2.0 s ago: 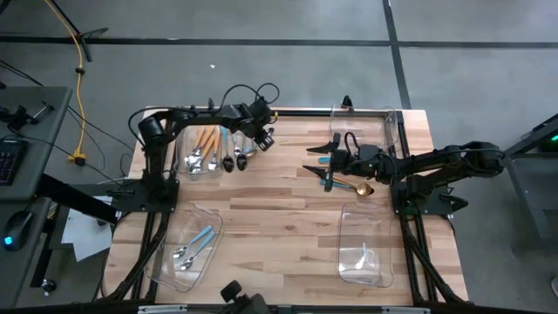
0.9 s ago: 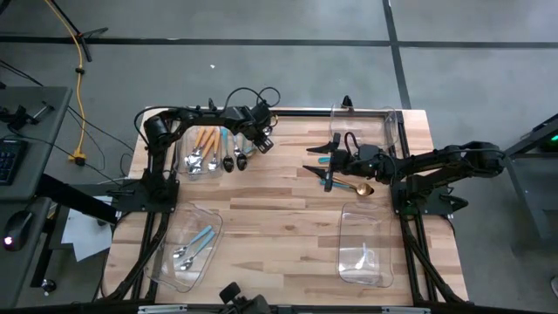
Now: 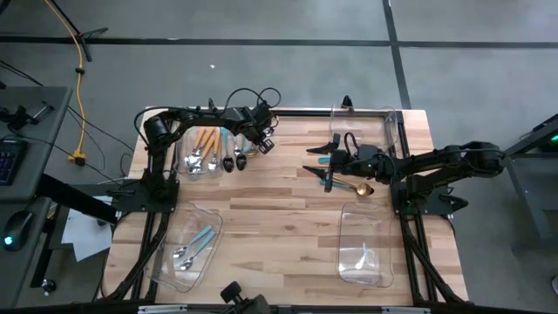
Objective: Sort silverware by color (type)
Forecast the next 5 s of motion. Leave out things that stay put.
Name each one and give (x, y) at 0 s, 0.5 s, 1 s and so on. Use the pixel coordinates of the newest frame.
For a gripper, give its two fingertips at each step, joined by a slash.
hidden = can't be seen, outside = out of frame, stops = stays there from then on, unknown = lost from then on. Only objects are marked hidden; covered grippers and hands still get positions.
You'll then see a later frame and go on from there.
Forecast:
small spoon with light blue handle: (260, 142) (260, 142) (260, 142) (260, 142) (260, 142) (263, 141) (270, 140) (270, 138) (270, 133) (272, 138) (270, 151)
robot's left gripper: (260, 139)/(260, 139) (260, 138)/(260, 138) (261, 138)/(261, 138) (261, 137)/(261, 137) (261, 137)/(261, 137) (264, 138)/(264, 138) (272, 137)/(272, 137) (272, 136)/(272, 136) (273, 128)/(273, 128) (275, 130)/(275, 130) (275, 160)/(275, 160)

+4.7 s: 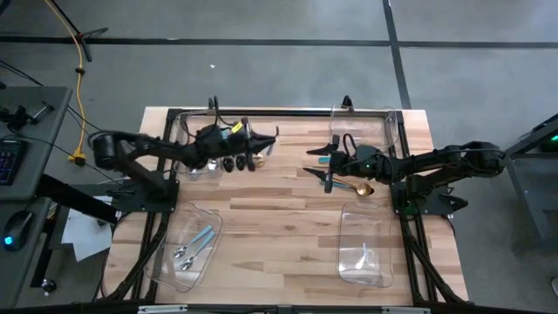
small spoon with light blue handle: (273, 142) (269, 157) (259, 159) (248, 156) (248, 156) (248, 161) (247, 188) (219, 230) (204, 240) (197, 246) (194, 249)
robot's left gripper: (276, 139)/(276, 139) (274, 163)/(274, 163) (254, 150)/(254, 150) (251, 153)/(251, 153) (252, 153)/(252, 153) (252, 155)/(252, 155) (254, 187)/(254, 187) (219, 230)/(219, 230) (183, 240)/(183, 240) (191, 240)/(191, 240) (193, 241)/(193, 241)

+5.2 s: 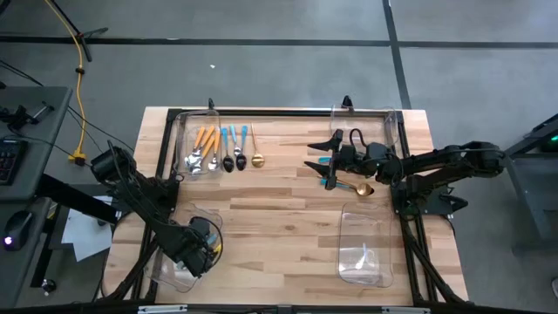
robot's left gripper: (194, 244)/(194, 244) (194, 243)/(196, 245) (189, 242)/(194, 246) (193, 242)/(197, 247) (219, 203)/(219, 210) (232, 174)/(235, 181) (253, 166)/(253, 174) (249, 160)/(249, 168) stops

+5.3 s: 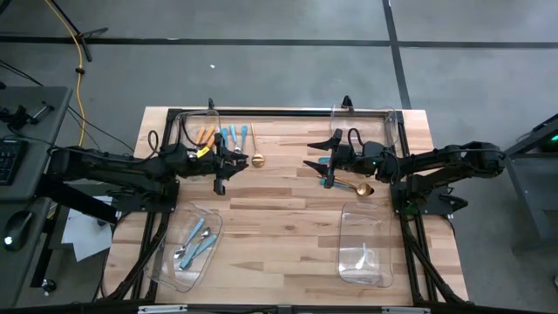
robot's left gripper: (249, 157)/(249, 164) (252, 135)/(256, 139) (245, 118)/(251, 120) (241, 129)/(246, 132) (235, 127)/(238, 130) (237, 130)/(237, 130) (233, 132)/(233, 132) (232, 136)/(232, 136) (237, 139)/(237, 139) (246, 151)/(246, 151) (250, 165)/(250, 165)

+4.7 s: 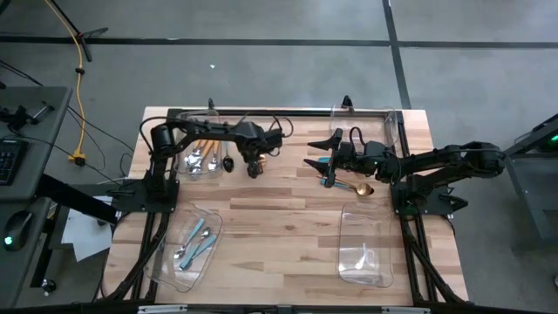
large spoon with blue handle: (249, 155) hidden hidden (256, 168) hidden hidden hidden (258, 169) (258, 169) (258, 169) hidden
robot's left gripper: (249, 156)/(249, 156) (250, 172)/(250, 172) (247, 187)/(247, 187) (246, 176)/(246, 176) (253, 168)/(253, 168) (257, 174)/(257, 174) (250, 182)/(250, 182) (246, 183)/(246, 183) (254, 185)/(254, 185) (253, 179)/(253, 179) (256, 170)/(256, 170)

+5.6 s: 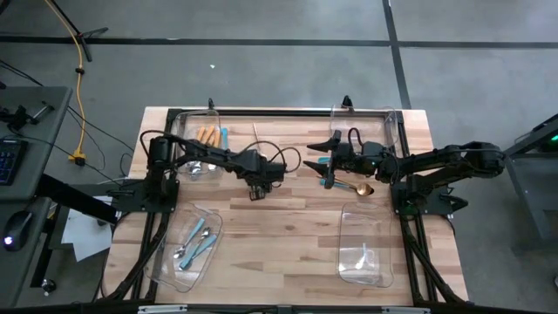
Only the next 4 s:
robot's left gripper: (253, 178)/(253, 178) (252, 179)/(252, 179) (242, 183)/(241, 188) (246, 180)/(241, 187) (246, 183)/(240, 190) (247, 182)/(242, 189) (246, 183)/(241, 190) (243, 187)/(239, 191) (248, 186)/(248, 186)

